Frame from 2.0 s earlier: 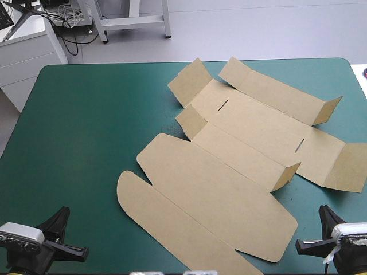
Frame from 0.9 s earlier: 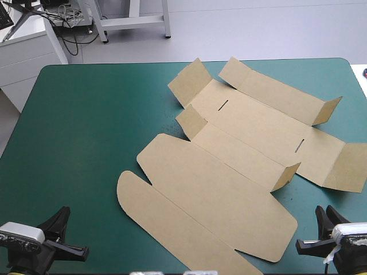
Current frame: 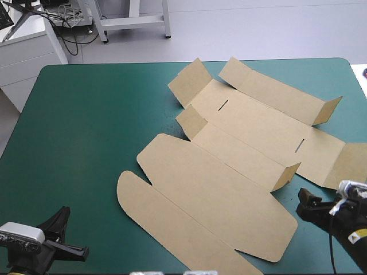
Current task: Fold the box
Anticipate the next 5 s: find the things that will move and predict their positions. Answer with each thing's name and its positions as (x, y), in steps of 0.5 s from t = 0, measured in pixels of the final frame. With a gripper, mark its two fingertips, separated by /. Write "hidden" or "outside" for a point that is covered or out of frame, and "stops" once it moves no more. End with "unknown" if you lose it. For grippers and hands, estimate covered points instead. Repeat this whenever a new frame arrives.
brown cardboard box: (241, 165) (241, 165) (239, 166) (229, 171) (214, 179) (199, 186) (206, 184) stops
left gripper: (64, 207)/(68, 208) (64, 207)/(68, 208) (64, 207)/(68, 208) (64, 207)/(68, 208) (64, 207)/(68, 208) (64, 207)/(68, 208) (64, 207)/(68, 208) (64, 207)/(69, 208) (64, 207)/(69, 208) (63, 207)/(70, 208) (60, 206)/(76, 209)
right gripper: (302, 190)/(331, 198) (288, 170)/(305, 162) (283, 171)/(291, 168) (277, 163)/(279, 161) (244, 147)/(246, 145) (213, 132)/(213, 129) (202, 131)/(202, 128) (195, 137)/(196, 125) (192, 126)/(204, 116) (205, 107)/(227, 103) (225, 113)/(252, 110)

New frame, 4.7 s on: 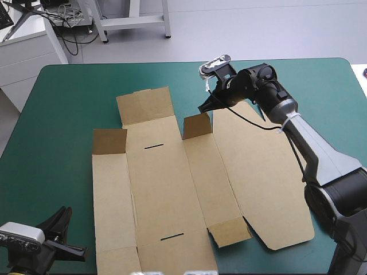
brown cardboard box: (208, 183) (208, 183) (208, 183) (208, 183) (208, 183) (208, 183) (211, 182) (216, 179) (213, 178) (192, 175) (180, 173)
left gripper: (63, 207)/(70, 208) (58, 205)/(80, 209) (53, 204)/(89, 211) (59, 195)/(94, 202) (76, 205)/(107, 210) (102, 226)/(118, 224) (118, 229)/(138, 222) (123, 220)/(128, 221) (112, 207)/(116, 207) (94, 164)/(97, 166) (99, 135)/(101, 135)
right gripper: (211, 101)/(237, 99) (233, 120)/(260, 116) (255, 139)/(283, 134) (275, 160)/(307, 154) (286, 177)/(319, 171) (287, 176)/(320, 171) (287, 176)/(320, 171) (287, 176)/(320, 171) (287, 177)/(320, 172) (288, 180)/(321, 174) (288, 183)/(321, 177)

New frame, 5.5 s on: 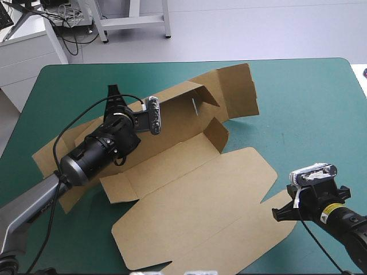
brown cardboard box: (175, 171) (196, 174) (207, 173) (217, 172) stops
left gripper: (122, 115)/(123, 112) (146, 108)/(146, 103) (160, 110)/(161, 105) (172, 111)/(174, 106) stops
right gripper: (289, 186)/(322, 180) (290, 188)/(322, 182) (290, 189)/(322, 182) (290, 189)/(322, 183) (286, 188)/(318, 184) (279, 177)/(308, 179) (282, 127)/(301, 126) (284, 86)/(294, 84) (280, 81)/(286, 79) (284, 94)/(288, 92) (289, 100)/(293, 99)

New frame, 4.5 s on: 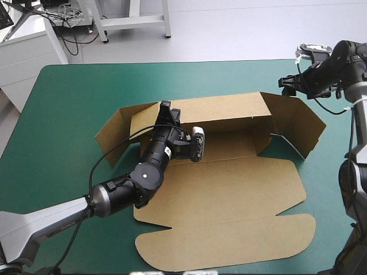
brown cardboard box: (216, 173) (215, 173) (213, 173) (212, 173) (210, 173) (210, 172) (210, 172) (208, 170) (203, 163) (204, 162) (207, 165)
left gripper: (173, 115)/(174, 110) (171, 114)/(172, 109) (169, 113)/(171, 108) (168, 113)/(170, 108) (167, 112)/(169, 107) stops
right gripper: (284, 94)/(288, 92) (289, 100)/(293, 99) (289, 106)/(292, 104) (284, 111)/(287, 109) (278, 117)/(280, 114) (265, 123)/(267, 121) (252, 130)/(254, 128) (241, 134)/(244, 131) (243, 126)/(245, 124) (244, 124)/(247, 121) (235, 129)/(238, 127)

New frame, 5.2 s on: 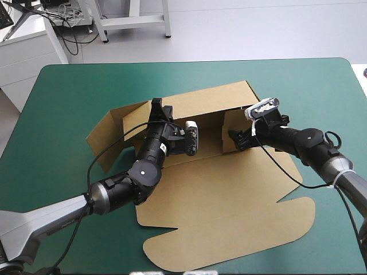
right gripper: (228, 133)/(231, 131) (235, 148)/(238, 146) (245, 162)/(247, 159) (254, 166)/(258, 162) (277, 109)/(281, 107) (274, 84)/(278, 82) (270, 87)/(273, 86) (271, 99)/(274, 98) (268, 112)/(270, 110) (259, 125)/(260, 122) (250, 129)/(252, 126)

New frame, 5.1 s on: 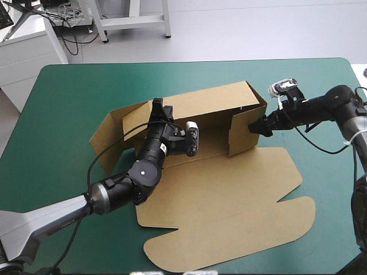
brown cardboard box: (209, 168) (209, 168) (209, 168) (210, 170) (211, 170) (212, 171) (214, 168) (216, 164) (216, 161) (211, 160) (206, 159)
left gripper: (166, 112)/(168, 107) (166, 112)/(168, 107) (166, 112)/(168, 107) (167, 112)/(169, 107) (168, 117)/(171, 108) (175, 125)/(181, 107) (170, 128)/(178, 110) (159, 128)/(169, 113) (141, 128)/(152, 118) (107, 127)/(116, 126) (73, 125)/(79, 134)
right gripper: (248, 128)/(250, 126) (237, 133)/(240, 130) (235, 126)/(237, 123) (245, 117)/(248, 115) (247, 117)/(250, 114) (248, 117)/(251, 115) (249, 114)/(252, 112) (252, 110)/(255, 107) (254, 106)/(257, 104) stops

